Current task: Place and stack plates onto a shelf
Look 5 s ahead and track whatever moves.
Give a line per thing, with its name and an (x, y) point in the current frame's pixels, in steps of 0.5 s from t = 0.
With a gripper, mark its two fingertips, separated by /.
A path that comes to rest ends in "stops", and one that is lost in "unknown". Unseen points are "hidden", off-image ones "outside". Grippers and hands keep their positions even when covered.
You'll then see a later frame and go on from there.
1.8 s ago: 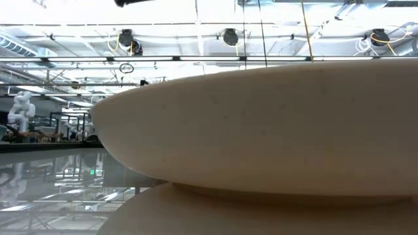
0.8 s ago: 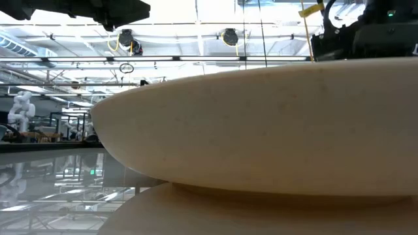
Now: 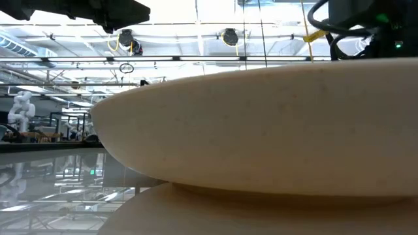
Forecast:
dark green plate: hidden hidden (330, 69) (248, 22) (207, 26) (182, 47) (177, 78) (185, 86) stops
robot's left gripper: (150, 17)/(150, 11) (150, 19)/(150, 13) (150, 21)/(150, 16) (150, 21)/(150, 16) (128, 23)/(130, 20) (112, 26)/(113, 22) (116, 29)/(117, 26) (117, 30)/(118, 25) (133, 22)/(127, 20) (118, 43)/(83, 48) (131, 71)/(74, 88)
robot's right gripper: (381, 160)/(382, 158) (386, 146)/(386, 146) (323, 42)/(323, 42) outside outside (181, 48)/(181, 48) (177, 82)/(178, 82) (178, 83)/(180, 83) outside/(188, 2) outside outside

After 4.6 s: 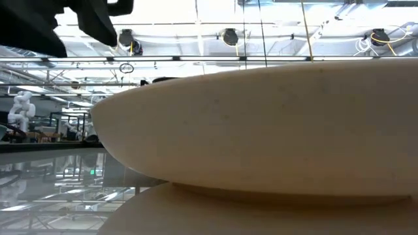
beige plate: (281, 129) (281, 129) (283, 129) (268, 105) (200, 23) (187, 61) (185, 74) (185, 81) stops
robot's left gripper: (113, 40)/(67, 50) (127, 89)/(64, 106) (173, 130)/(129, 147) (184, 118)/(183, 119) (172, 25)/(172, 25) (171, 66)/(171, 66) (173, 66)/(170, 69) (168, 33)/(165, 39) outside outside outside
robot's right gripper: outside outside outside outside outside outside outside outside (302, 43)/(295, 54) outside/(408, 110) outside

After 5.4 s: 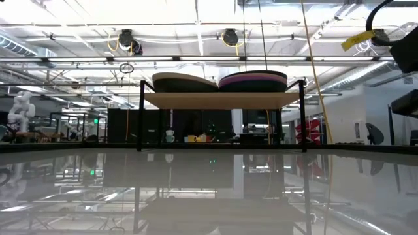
magenta plate: hidden hidden hidden hidden (346, 95) (257, 69) (186, 56) (189, 78) stops
robot's left gripper: outside outside outside outside outside outside outside outside (115, 3)/outside (108, 61)/(79, 51) (57, 127)/(8, 121)
robot's right gripper: outside outside outside outside (312, 90)/(312, 90) (240, 34)/(240, 34) (213, 68)/(213, 68) (210, 68)/(215, 73) (213, 11)/(218, 19) outside/(210, 5) (205, 10)/(208, 19)

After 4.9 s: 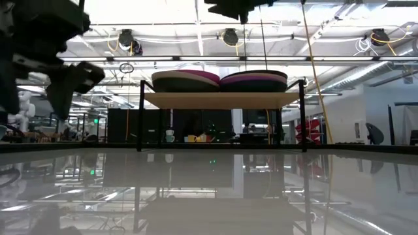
teal plate: hidden hidden hidden hidden hidden (13, 97) (167, 35) (194, 56) (190, 73) (189, 74) (185, 74)
robot's left gripper: (65, 116)/(18, 109) (29, 154)/outside (38, 110)/outside (6, 144)/outside outside (57, 97)/(57, 97) (159, 35)/(159, 35) (181, 58)/(181, 58) (168, 79)/(169, 79) (174, 75)/(176, 71) (167, 53)/(171, 49)
robot's right gripper: (205, 5)/(207, 14) (207, 24)/(210, 32) (206, 20)/(209, 29) (205, 17)/(208, 26) (205, 17)/(208, 27) (206, 19)/(208, 28) (207, 16)/(210, 25) (215, 4)/(218, 12) outside/(222, 4) (222, 3)/(224, 9) (223, 4)/(225, 10)

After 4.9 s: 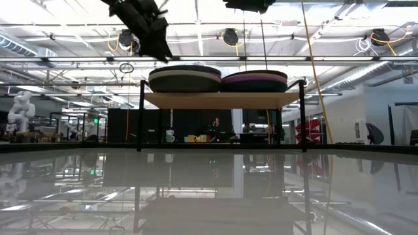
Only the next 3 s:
robot's left gripper: (168, 64)/(172, 60) outside outside (94, 9)/outside (103, 34)/(99, 24) (111, 56)/(108, 49) (110, 54)/(110, 54)
robot's right gripper: (222, 4)/(224, 10) outside outside/(292, 6) (310, 6)/(306, 18) (311, 32)/(306, 43) (306, 58)/(304, 64) (305, 64)/(305, 64)

